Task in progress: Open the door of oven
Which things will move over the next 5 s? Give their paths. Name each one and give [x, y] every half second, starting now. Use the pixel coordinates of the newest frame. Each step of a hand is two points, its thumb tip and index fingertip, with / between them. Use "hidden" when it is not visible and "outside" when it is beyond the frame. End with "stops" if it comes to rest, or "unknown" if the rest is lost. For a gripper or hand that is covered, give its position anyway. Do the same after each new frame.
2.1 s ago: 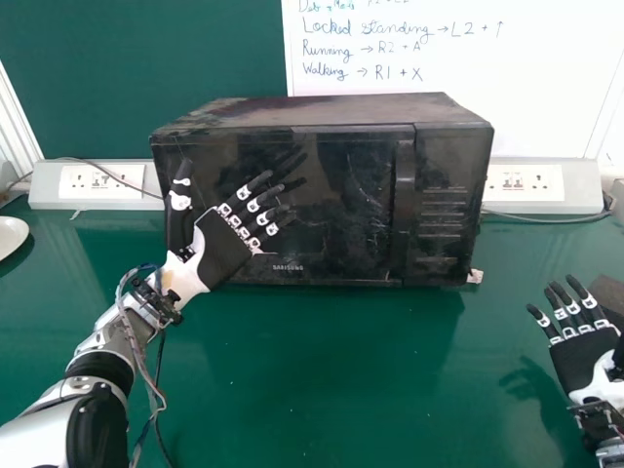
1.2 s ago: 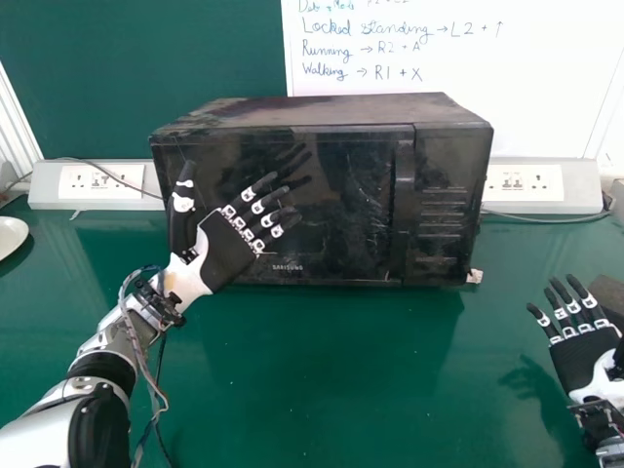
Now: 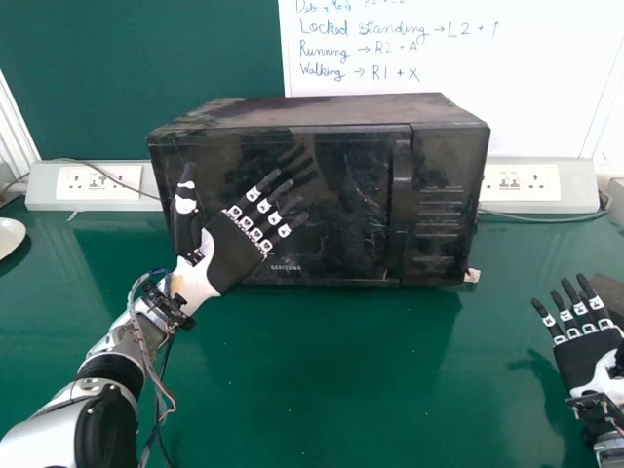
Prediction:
left robot hand: [190, 163]/[280, 170] [191, 163]/[280, 170] [195, 163]/[280, 172] [201, 164]/[283, 175] [218, 166]/[291, 184] [237, 166]/[300, 187] [261, 156]/[317, 183] [288, 147]/[339, 180] [319, 141]/[364, 178] [353, 137]/[392, 178] [378, 135]/[411, 179]
right robot hand: [622, 304]/[579, 274] [622, 304]/[580, 275] [622, 304]/[578, 275] [622, 303]/[576, 275] [622, 303]/[576, 275] [622, 302]/[575, 274] [622, 302]/[575, 274] [622, 301]/[575, 273] [622, 298]/[573, 271] [622, 294]/[569, 268] [622, 291]/[566, 267]

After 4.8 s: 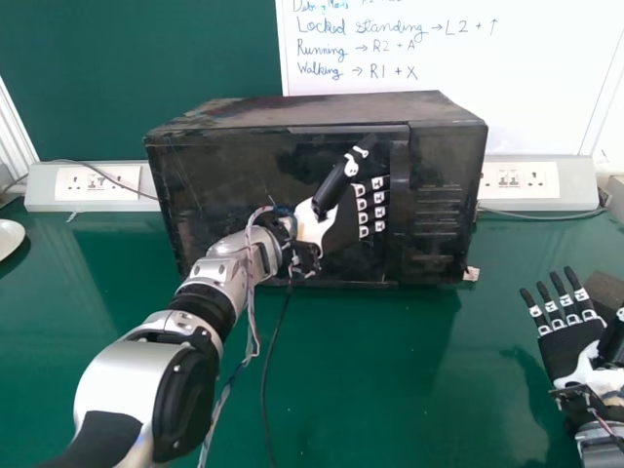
black microwave door: [286, 208] [286, 209] [290, 210] [295, 211] [298, 212] [300, 213] [302, 215] [307, 217] [308, 221] [305, 226] [301, 232]
black microwave oven body: [322, 190] [322, 190] [326, 190] [331, 190] [334, 190] [337, 190] [340, 190] [345, 190] stops
left robot hand: [373, 135]/[409, 178] [384, 136]/[414, 180] [400, 137]/[421, 186] [402, 138]/[423, 188] [404, 140]/[426, 190] [403, 143]/[427, 194] [403, 149]/[429, 199] [403, 155]/[432, 205] [394, 162]/[432, 214] [378, 170]/[431, 222] [360, 179]/[432, 230]
right robot hand: [622, 292]/[566, 267] [622, 290]/[565, 267] [622, 281]/[561, 266] [622, 279]/[559, 267] [621, 278]/[556, 267] [621, 278]/[556, 266] [621, 277]/[555, 266] stops

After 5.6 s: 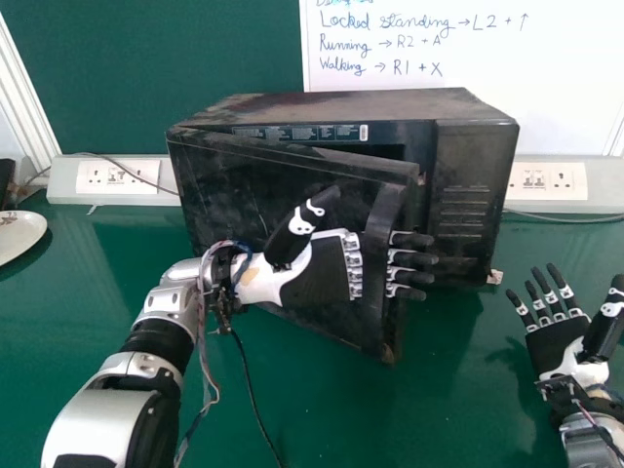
black microwave door: [295, 239] [285, 247] [275, 254] [265, 262] [247, 267] [231, 267] [226, 270] [215, 271] [206, 278] [202, 277] [190, 276]
black microwave oven body: [344, 189] [343, 189] [341, 189] [339, 188] [331, 187] [325, 184] [324, 184] stops
left robot hand: [337, 190]/[433, 240] [312, 196]/[406, 261] [287, 201]/[379, 283] [262, 207]/[352, 304] [196, 213]/[317, 299] [148, 215]/[282, 293] [151, 197]/[251, 291] [122, 196]/[218, 288] [68, 240]/[191, 308] [49, 264]/[185, 302] [23, 257]/[160, 299]
right robot hand: [620, 275]/[549, 263] [621, 276]/[549, 263] [622, 277]/[549, 263] [622, 278]/[549, 263] [622, 283]/[550, 263] [622, 286]/[551, 266] [622, 288]/[552, 266] [618, 279]/[553, 267] [596, 285]/[557, 271] stops

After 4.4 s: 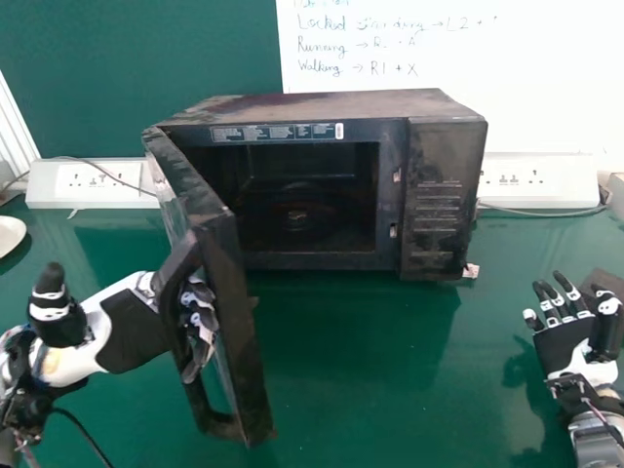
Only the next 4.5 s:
black microwave door: [204, 277] [192, 276] [173, 277] [123, 280] [73, 283] [59, 285] [83, 317] [68, 309] [62, 307] [66, 304]
black microwave oven body: [318, 185] [319, 184] [321, 183] [326, 182] [331, 180] [306, 181] [315, 193] [315, 193] [317, 193] [323, 193]
left robot hand: [55, 265]/[190, 302] [29, 258]/[165, 300] [8, 253]/[144, 297] outside outside outside outside outside outside outside
right robot hand: [595, 285]/[556, 272] [595, 286]/[556, 274] [598, 288]/[557, 276] [611, 295]/[556, 278] [622, 302]/[555, 280] [622, 310]/[565, 289] [622, 315]/[565, 285] stops

